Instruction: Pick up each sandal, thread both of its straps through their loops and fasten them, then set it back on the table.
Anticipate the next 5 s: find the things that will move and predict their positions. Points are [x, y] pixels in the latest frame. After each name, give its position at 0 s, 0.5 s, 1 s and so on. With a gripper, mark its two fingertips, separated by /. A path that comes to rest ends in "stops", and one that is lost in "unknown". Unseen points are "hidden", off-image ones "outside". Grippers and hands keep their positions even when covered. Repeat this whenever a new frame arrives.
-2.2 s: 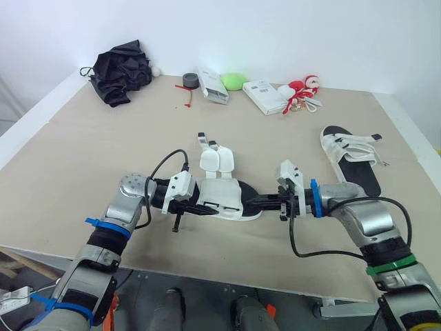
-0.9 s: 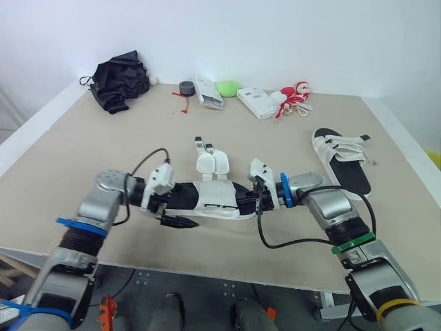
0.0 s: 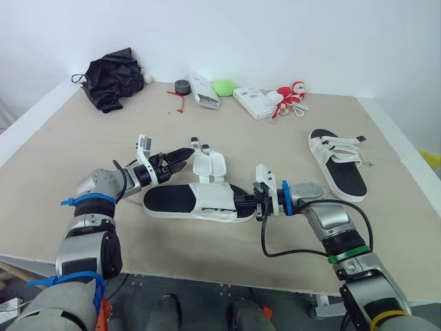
white sandal with black insole: [201, 199] [200, 200] [198, 201] [198, 202] [198, 202] [197, 203] [197, 203] [197, 205] [197, 206] stops
left gripper: [194, 150]/[187, 163] [208, 146]/[195, 162] [198, 150]/[194, 154] [218, 157]/[215, 161] [225, 179]/[222, 179] [209, 214]/[210, 199] [196, 248]/[197, 220] [203, 273]/[200, 250] [222, 263]/[216, 249] [221, 252]/[219, 250] [211, 210]/[209, 210]

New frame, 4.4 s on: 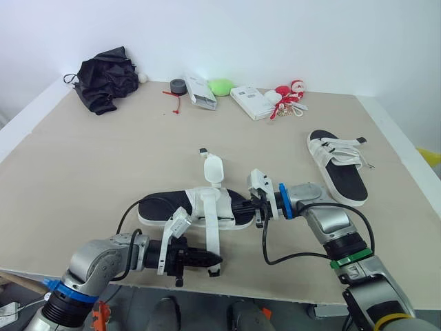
left gripper: [223, 260]/[220, 258] [213, 219]/[211, 218] [206, 198]/[204, 199] [207, 203]/[204, 204] [210, 198]/[207, 199] [214, 195]/[211, 196] [215, 197]/[212, 198] [212, 199]/[209, 201] [208, 205]/[205, 206] [207, 220]/[205, 218] [210, 213]/[206, 210]

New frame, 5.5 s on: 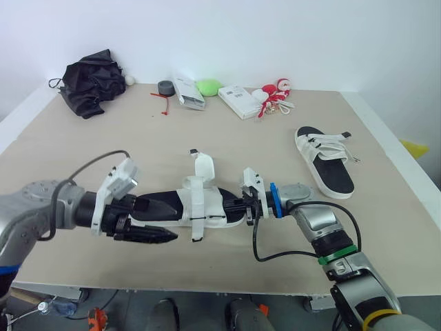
left gripper: [178, 237]/[178, 212] [188, 257]/[183, 230] [208, 253]/[202, 228] [211, 228]/[206, 212] [213, 202]/[209, 197] [214, 182]/[211, 185] [210, 182]/[208, 184] [212, 180]/[209, 182] [211, 174]/[206, 181] [207, 163]/[200, 177] [206, 155]/[197, 173]

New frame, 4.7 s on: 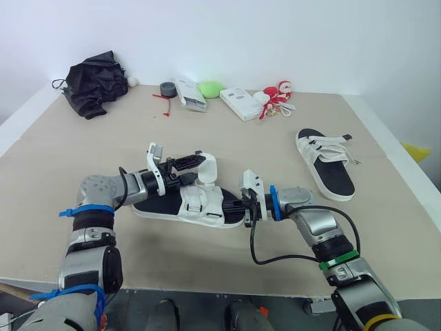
left gripper: [206, 158]/[198, 176] [206, 153]/[197, 171] [211, 146]/[201, 165] [214, 146]/[207, 156] [213, 155]/[209, 159] [219, 172]/[217, 174] [221, 209]/[222, 201] [202, 235]/[209, 207] [208, 250]/[205, 227] [214, 263]/[205, 246] [219, 264]/[215, 260]

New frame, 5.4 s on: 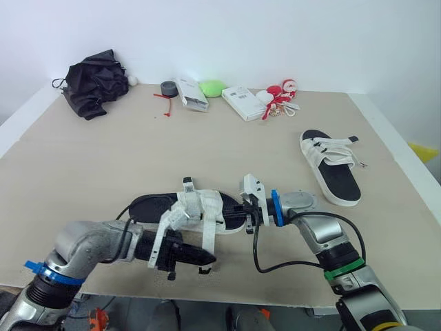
left gripper: [216, 259]/[214, 259] [211, 192]/[208, 193] [221, 201]/[218, 202] [221, 202]/[218, 203] [222, 203]/[219, 204] [222, 207]/[219, 208] [220, 212]/[217, 212] [219, 217]/[216, 218] [214, 227]/[213, 222] [208, 233]/[208, 219] [204, 238]/[202, 223]

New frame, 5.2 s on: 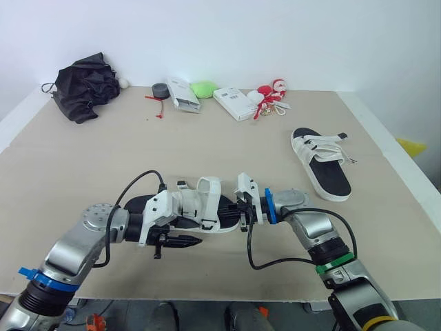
white sandal with black insole: [183, 211] [183, 211] [183, 211] [182, 211] [181, 210] [182, 209] [182, 209] [186, 209] [188, 208] [191, 207] [193, 205]
left gripper: [203, 241]/[200, 225] [209, 235]/[207, 226] [212, 237]/[210, 234] [203, 268]/[202, 265] [213, 223]/[211, 222] [215, 187]/[212, 189] [207, 176]/[204, 179] [193, 135]/[188, 141] [193, 154]/[189, 159] [198, 191]/[194, 192] [203, 227]/[198, 226]
right gripper: [207, 211]/[208, 214] [208, 211]/[209, 214] [208, 211]/[209, 214] [207, 211]/[208, 214] [207, 211]/[208, 213] [208, 210]/[209, 213] [208, 210]/[209, 213] [218, 209]/[219, 211] [231, 205]/[232, 207] [244, 200]/[245, 203] [257, 195]/[258, 198]

